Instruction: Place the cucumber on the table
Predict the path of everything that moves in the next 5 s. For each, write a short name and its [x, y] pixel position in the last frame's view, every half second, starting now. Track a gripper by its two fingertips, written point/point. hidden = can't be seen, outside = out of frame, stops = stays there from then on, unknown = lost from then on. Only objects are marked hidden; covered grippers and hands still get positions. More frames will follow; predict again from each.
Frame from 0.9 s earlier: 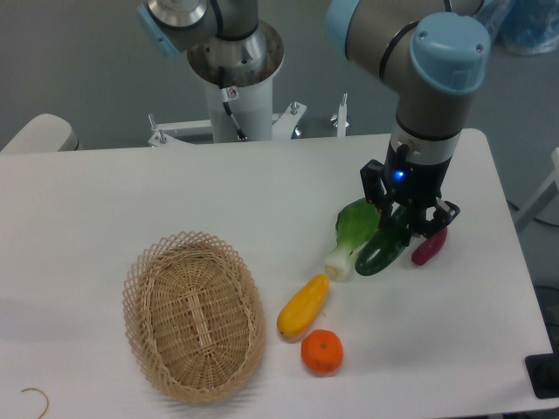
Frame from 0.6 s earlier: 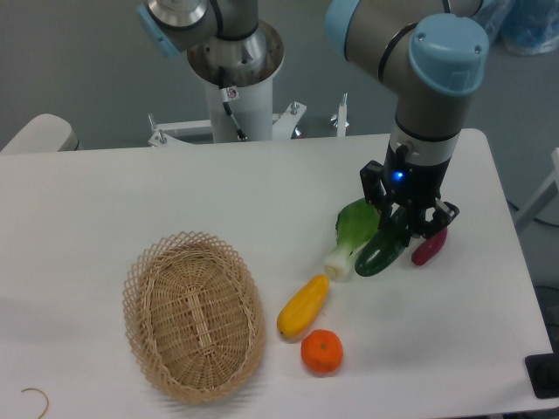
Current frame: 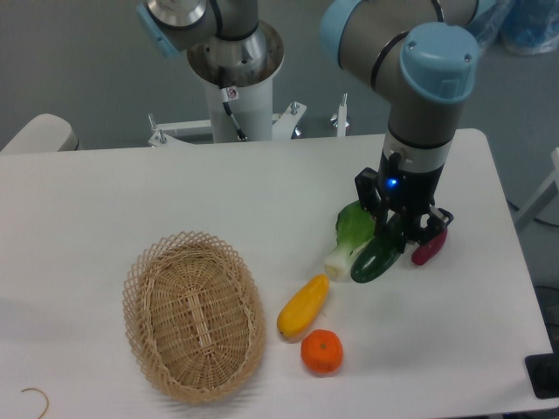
dark green cucumber: [390, 245] [379, 270] [386, 305] [388, 309] [391, 314] [392, 312] [382, 301] [379, 297] stops
gripper: [396, 247]/[383, 238] [386, 270]/[372, 263] [393, 305]/[378, 298] [408, 327]/[395, 320] [400, 329]/[389, 321] [400, 311]/[388, 305] [388, 301]/[375, 296] [397, 301]/[364, 290] [427, 309]/[377, 296] [437, 296]/[384, 280] [470, 236]/[424, 206]

